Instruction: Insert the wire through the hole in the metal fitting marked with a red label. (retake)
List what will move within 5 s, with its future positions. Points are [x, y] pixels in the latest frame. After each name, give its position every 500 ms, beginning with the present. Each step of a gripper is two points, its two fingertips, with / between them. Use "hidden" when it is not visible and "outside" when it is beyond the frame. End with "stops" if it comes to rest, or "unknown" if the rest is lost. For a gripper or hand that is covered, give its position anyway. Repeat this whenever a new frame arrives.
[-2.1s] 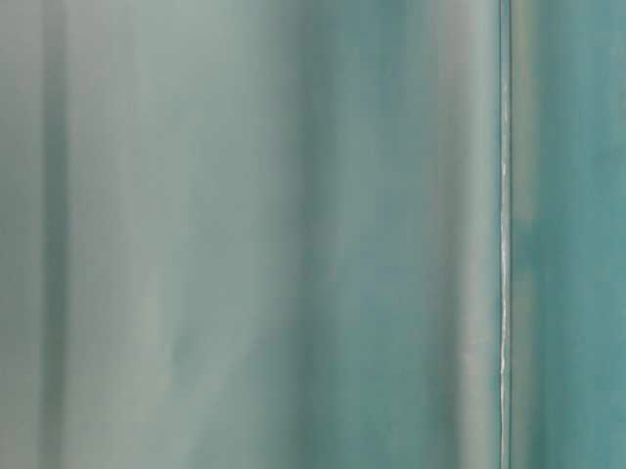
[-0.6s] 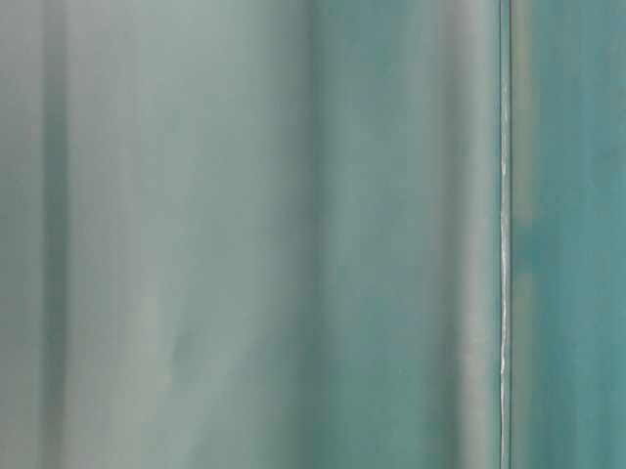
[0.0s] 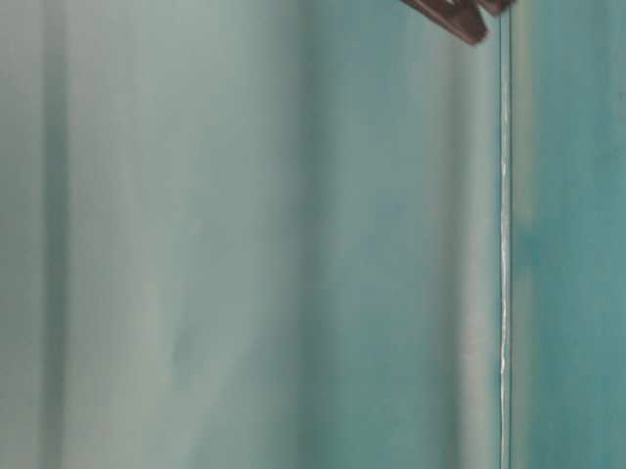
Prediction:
thin white wire: hidden hidden hidden hidden hidden hidden hidden hidden [586, 103] [537, 101] [558, 98]
right gripper: [480, 38]/[505, 9] [559, 72]/[599, 45] [618, 94]/[624, 66] outside outside outside outside outside [578, 123]/[584, 121] [529, 119]/[535, 116] [549, 105]/[556, 102]
left gripper: outside outside [512, 454]/[544, 467] [527, 437]/[562, 466] [530, 434]/[566, 463] [530, 434]/[566, 463] [530, 434]/[566, 463] [530, 434]/[566, 463] [528, 433]/[564, 463] [519, 432]/[555, 463] [546, 433]/[576, 467]

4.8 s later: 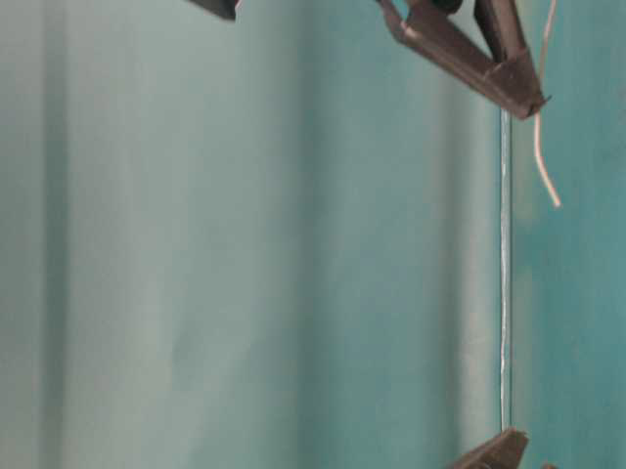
thin white wire: [539, 98] [584, 98] hidden hidden hidden hidden hidden hidden hidden hidden hidden
right gripper: [530, 111]/[537, 108] [575, 97]/[583, 94] outside outside outside outside outside outside outside outside outside
left gripper: [520, 433]/[554, 467] [582, 434]/[606, 467] outside outside outside outside outside outside outside outside outside

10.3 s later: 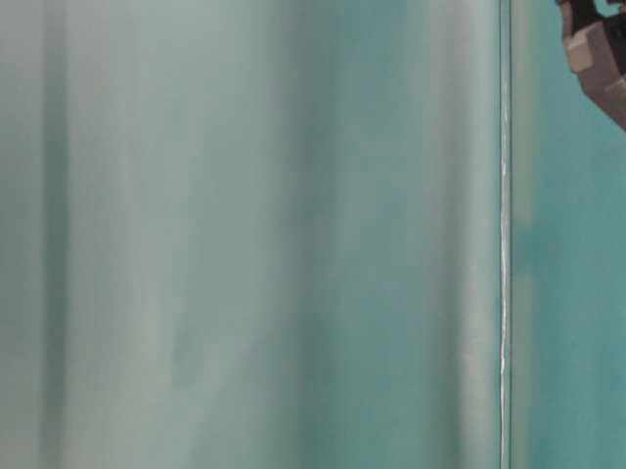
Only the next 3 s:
right gripper: outside outside outside outside [619, 177]/[624, 184] [581, 163]/[624, 169] [537, 145]/[598, 150]

